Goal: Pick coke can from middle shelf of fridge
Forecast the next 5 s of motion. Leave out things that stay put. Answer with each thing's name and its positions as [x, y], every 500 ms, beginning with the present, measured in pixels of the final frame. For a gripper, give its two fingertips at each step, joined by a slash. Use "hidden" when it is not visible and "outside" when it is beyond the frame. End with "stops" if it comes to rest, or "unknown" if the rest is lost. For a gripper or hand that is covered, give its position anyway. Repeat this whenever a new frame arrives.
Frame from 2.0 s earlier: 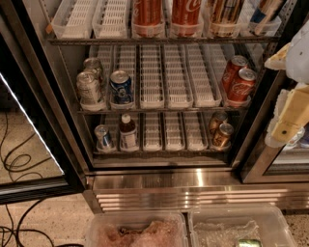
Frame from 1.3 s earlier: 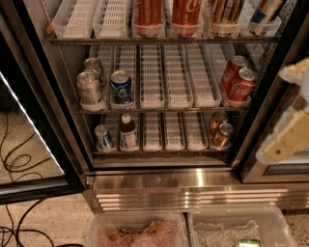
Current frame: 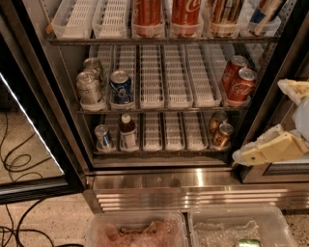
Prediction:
robot gripper: [235, 157]/[280, 83] [213, 165]/[271, 107] [206, 166]/[270, 117] [218, 155]/[285, 117] [230, 143]/[299, 118] [242, 138]/[307, 122] [243, 140]/[307, 127] [237, 140]/[307, 128] [231, 140]/[303, 130] [226, 140]/[298, 131] [215, 141]/[286, 133]

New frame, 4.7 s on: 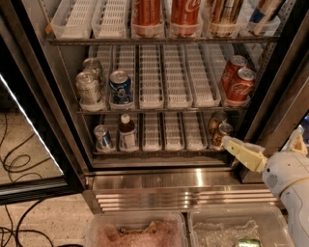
robot gripper: [224, 139]/[297, 132] [211, 142]/[281, 134] [208, 143]/[278, 135] [209, 139]/[280, 132] [208, 129]/[279, 123] [207, 123]/[277, 117] [206, 124]/[276, 117] [199, 124]/[265, 115] [193, 123]/[255, 112] [192, 114]/[254, 105] [198, 107]/[250, 101]

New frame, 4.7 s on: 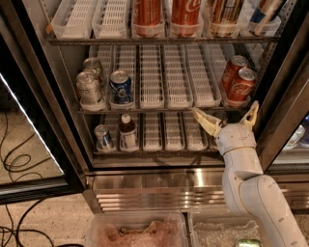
robot gripper: [194, 110]/[256, 102] [201, 105]/[247, 100] [202, 104]/[247, 99] [201, 103]/[249, 99] [202, 103]/[249, 100] [205, 101]/[246, 99] [208, 96]/[246, 96] [210, 91]/[245, 93] [208, 92]/[247, 95] [219, 90]/[242, 93] [213, 89]/[249, 95]

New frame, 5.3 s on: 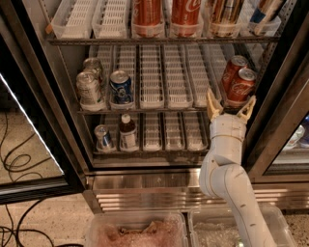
robot gripper: [209, 89]/[254, 97] [215, 88]/[252, 95] [212, 86]/[256, 96] [214, 84]/[256, 95] [214, 82]/[255, 92] [214, 80]/[255, 91] [216, 81]/[256, 92] [218, 80]/[257, 91] [218, 79]/[257, 90] [219, 78]/[256, 89] [221, 78]/[256, 89]

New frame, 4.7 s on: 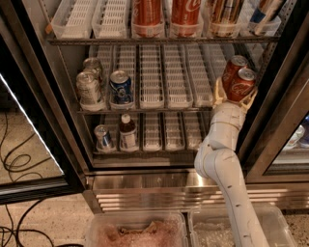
red Coca-Cola can: [234, 74] [234, 74] [233, 73] [233, 73] [233, 74] [234, 74] [234, 75] [235, 77] [237, 81] stops
robot gripper: [219, 78]/[256, 89] [222, 78]/[255, 88] [224, 79]/[254, 87] [226, 78]/[254, 86] [228, 77]/[256, 85] [229, 77]/[258, 83] [231, 79]/[261, 80] [232, 82]/[264, 77] [231, 83]/[262, 77] stops

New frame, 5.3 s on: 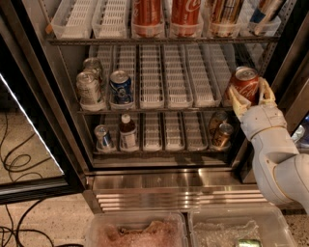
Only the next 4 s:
red Coca-Cola can: [244, 88] [246, 95] [247, 105] [248, 105] [245, 106] [240, 117] [234, 129] [231, 135] [225, 153]
robot gripper: [230, 87]/[261, 79] [232, 94]/[262, 83] [234, 105]/[262, 92] [236, 105]/[263, 92] [233, 106]/[260, 92] [228, 120]/[253, 102] [224, 133]/[247, 112] [221, 140]/[243, 117] [216, 162]/[235, 134]

